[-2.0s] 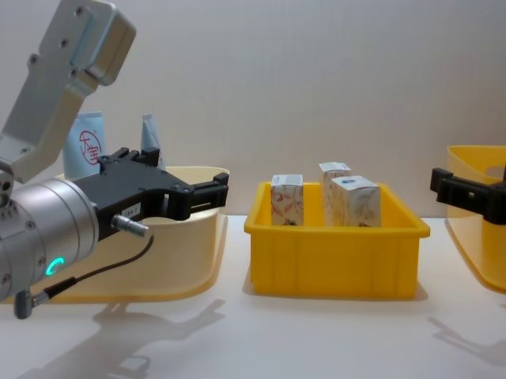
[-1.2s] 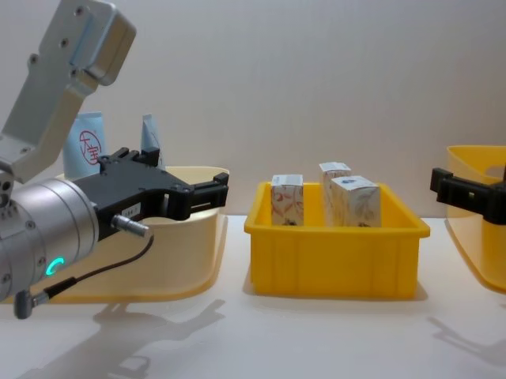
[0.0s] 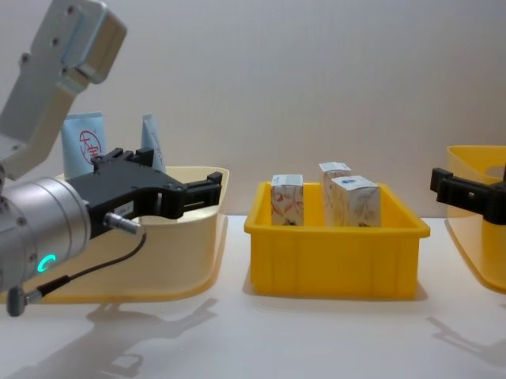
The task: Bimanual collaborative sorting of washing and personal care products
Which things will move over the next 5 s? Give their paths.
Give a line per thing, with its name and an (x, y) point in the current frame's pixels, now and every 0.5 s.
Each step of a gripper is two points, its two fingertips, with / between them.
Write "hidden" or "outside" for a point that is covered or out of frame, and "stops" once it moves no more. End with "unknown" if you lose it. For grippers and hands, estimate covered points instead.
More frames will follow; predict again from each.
blue and white facial cleanser tube: (157, 189) (157, 189) (157, 189) (157, 189) (157, 188) (160, 188) (168, 187) (160, 160) (149, 127) (150, 73) (187, 46)
left gripper: (217, 187)/(146, 159) (202, 182)/(133, 165) (188, 176)/(120, 170) (194, 174)/(129, 173) (202, 176)/(139, 174) (199, 176)/(142, 174) (189, 175)/(160, 174) (179, 148)/(155, 148) (167, 114)/(145, 114) (168, 55)/(145, 60) (202, 21)/(180, 30)

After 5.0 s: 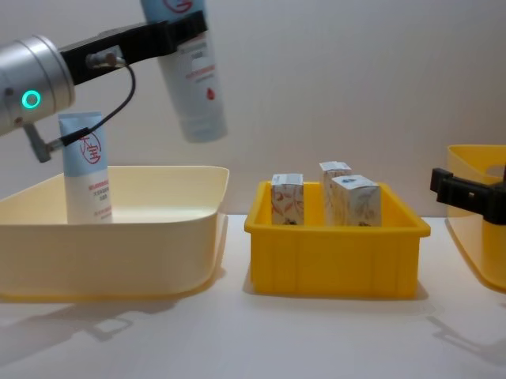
blue and white facial cleanser tube: (187, 46) (247, 46) (311, 65) (335, 73) (342, 76) (345, 76) (347, 77) (346, 79) (343, 81) stops
left gripper: (202, 21)/(180, 30) (263, 22)/(240, 32) (330, 37)/(305, 46) (355, 43)/(330, 52) (362, 45)/(337, 53) (365, 45)/(340, 54) (368, 46)/(343, 54) (368, 46)/(343, 54) (368, 46)/(343, 54) (370, 45)/(340, 56) (380, 39)/(326, 62)
right gripper: (436, 181)/(504, 171) (436, 181)/(504, 171) (436, 181)/(504, 171) (434, 171)/(503, 162) (412, 161)/(477, 151) (384, 150)/(446, 139) (357, 139)/(414, 128) (331, 147)/(379, 137) (307, 160)/(342, 152) (287, 170)/(312, 164) (286, 171)/(311, 165)

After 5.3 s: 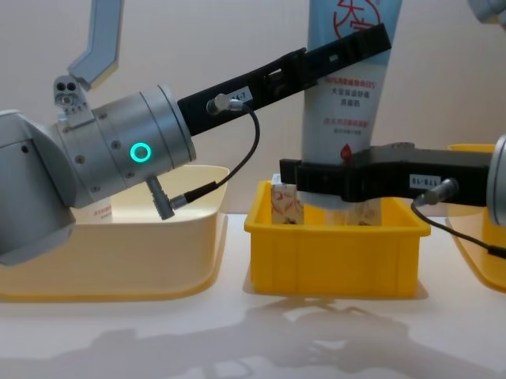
blue and white facial cleanser tube: (345, 85) (397, 80) (477, 58) hidden hidden hidden hidden hidden hidden hidden hidden
left gripper: (386, 36)/(318, 66) (386, 36)/(318, 66) (386, 36)/(318, 66) (386, 36)/(318, 66) (386, 36)/(318, 66) (386, 36)/(318, 66) (386, 36)/(318, 66) (386, 36)/(318, 66) (386, 36)/(318, 66) (386, 37)/(318, 66) (375, 68)/(312, 87)
right gripper: (285, 172)/(311, 166) (335, 163)/(361, 157) (415, 140)/(440, 135) outside outside outside outside outside outside (504, 81)/(504, 83) (494, 96)/(504, 95)

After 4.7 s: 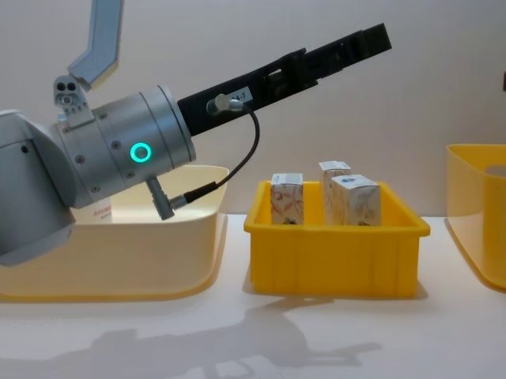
left gripper: (386, 37)/(318, 66) (368, 89)/(308, 101) (335, 137)/(274, 135) (296, 163)/(233, 150) (257, 184)/(191, 161) (228, 189)/(159, 160) (223, 189)/(153, 159) stops
right gripper: (504, 81)/(504, 83) (486, 105)/(504, 103) (447, 164)/(504, 158) (433, 178)/(503, 169) (427, 180)/(499, 168) (407, 185)/(477, 169) (374, 192)/(438, 172) (350, 199)/(412, 178) (329, 206)/(390, 184) (328, 211)/(384, 191) (339, 208)/(370, 197)

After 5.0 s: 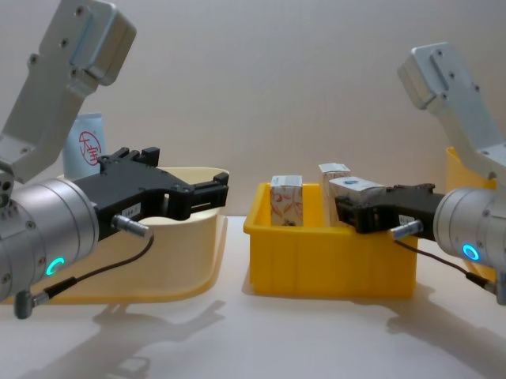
white patterned carton with blue logo: (357, 223) (362, 206) (382, 147) (436, 70) (489, 66) hidden hidden hidden (500, 178) stops
right gripper: (339, 208)/(370, 197) (346, 189)/(377, 180) (369, 129)/(401, 121) (424, 50)/(458, 46) outside outside outside outside outside outside outside

